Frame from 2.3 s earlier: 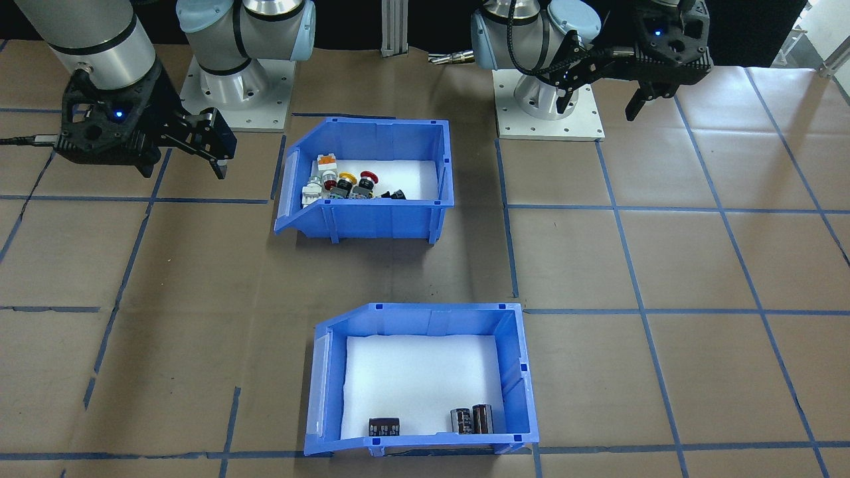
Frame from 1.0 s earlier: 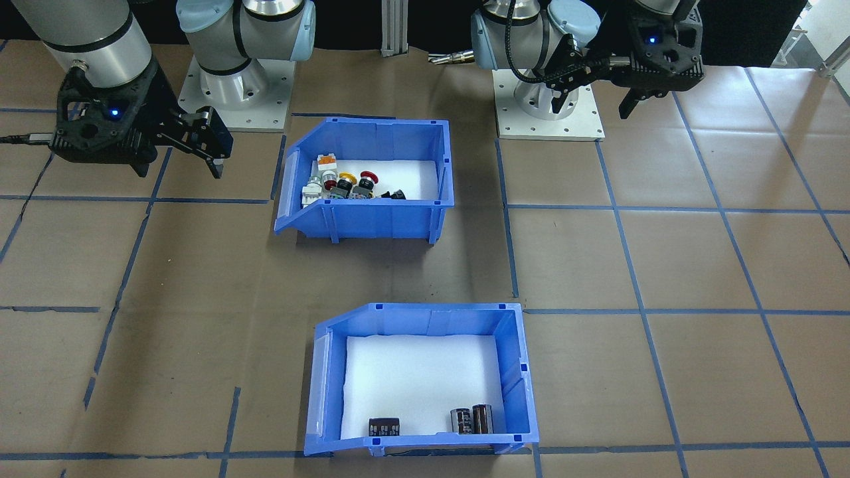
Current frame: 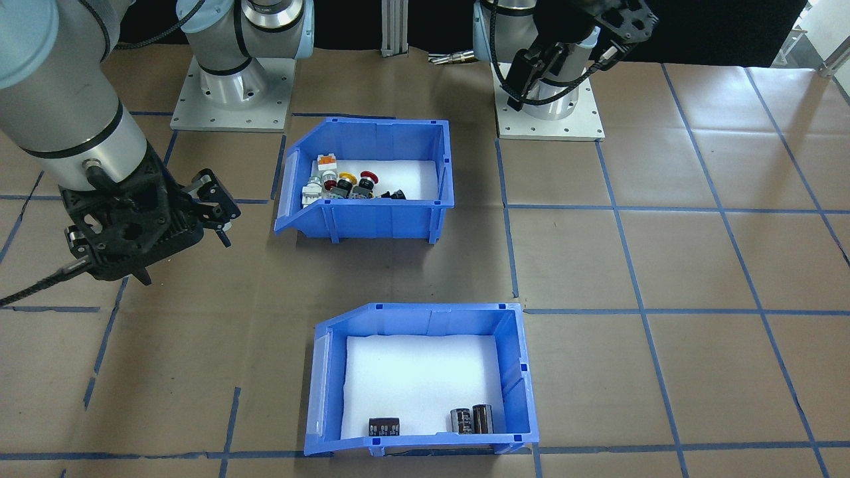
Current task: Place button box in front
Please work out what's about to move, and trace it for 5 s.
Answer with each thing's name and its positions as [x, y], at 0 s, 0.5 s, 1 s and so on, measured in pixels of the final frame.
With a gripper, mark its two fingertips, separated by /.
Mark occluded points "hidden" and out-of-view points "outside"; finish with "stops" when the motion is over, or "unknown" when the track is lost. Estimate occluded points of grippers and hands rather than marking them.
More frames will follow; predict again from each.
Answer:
blue bin with push buttons: [367, 181] [367, 181] [367, 181] [367, 181] [367, 181] [367, 181] [367, 181] [366, 180] [362, 176] [398, 163] [454, 161]
blue bin with black capacitors: [421, 378] [421, 378] [421, 378] [421, 378] [421, 378] [421, 378] [421, 378] [421, 378] [416, 378] [385, 382] [323, 381]
left gripper: [146, 283]/[227, 246] [252, 313]/[304, 276] [358, 343]/[382, 306] [427, 359]/[433, 323] [442, 355]/[446, 322] [457, 350]/[458, 320] [458, 344]/[459, 324] [455, 338]/[456, 329] [447, 338]/[448, 329] [416, 338]/[417, 330] [350, 333]/[352, 325]
right gripper: [515, 106]/[574, 96] [477, 106]/[520, 94] [439, 106]/[465, 92] [412, 113]/[427, 96] [402, 129]/[412, 111] [392, 146]/[397, 126] [385, 147]/[388, 133] [378, 146]/[379, 138] [373, 140]/[375, 133] [405, 127]/[409, 121] [458, 123]/[462, 117]

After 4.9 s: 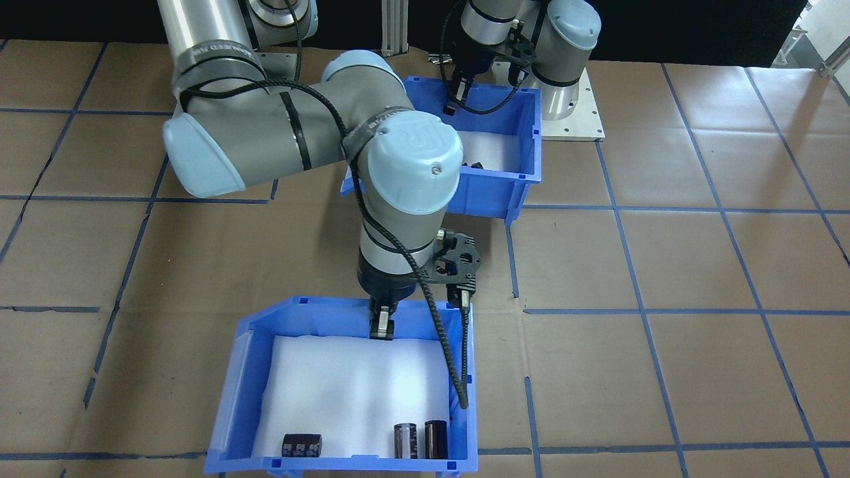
blue bin with push buttons: [446, 150] [487, 203] [528, 256] [505, 311] [455, 367] [407, 418] [391, 412] [380, 409] stops
blue bin with black capacitors: [348, 386] [224, 360] [99, 333] [60, 304] [58, 274] [57, 246] [71, 239] [98, 232] [148, 223] [199, 215] [251, 215]
left gripper: [381, 339]/[382, 331] [226, 308]/[229, 301] [70, 278]/[75, 272] [24, 246]/[29, 241] [25, 214]/[30, 210] [28, 185]/[33, 181] [44, 180]/[50, 176] [78, 174]/[83, 170] [143, 169]/[146, 164] [208, 164]/[209, 158] [263, 166]/[264, 160]
right gripper: [449, 113]/[453, 108] [493, 162]/[498, 157] [538, 212]/[543, 207] [515, 268]/[520, 262] [462, 327]/[466, 320] [413, 379]/[417, 371] [399, 369]/[403, 361] [418, 336]/[436, 327] [491, 262]/[549, 252] [561, 193]/[654, 181] [561, 171]/[644, 167]

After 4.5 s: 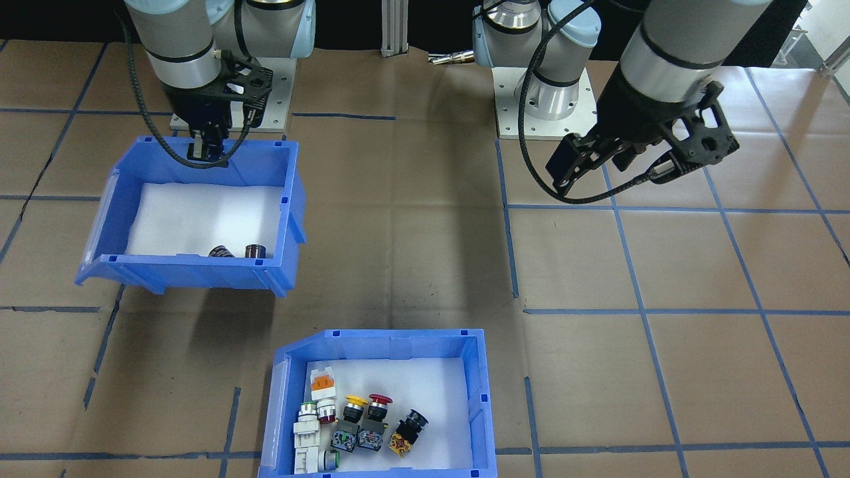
blue bin with black capacitors: [195, 215] [248, 215] [301, 215] [325, 215] [335, 214] [346, 214] stops
left gripper: [205, 163]/[206, 158] [260, 166]/[261, 160] [315, 169]/[315, 163] [340, 171]/[340, 164] [352, 173]/[352, 164] [363, 175]/[364, 165] [342, 175]/[353, 159] [314, 175]/[335, 152] [247, 180]/[294, 152] [191, 187]/[256, 167] [162, 194]/[233, 188]
right gripper: [560, 194]/[655, 182] [561, 172]/[645, 168] [562, 150]/[635, 153] [559, 140]/[630, 145] [555, 135]/[626, 139] stops

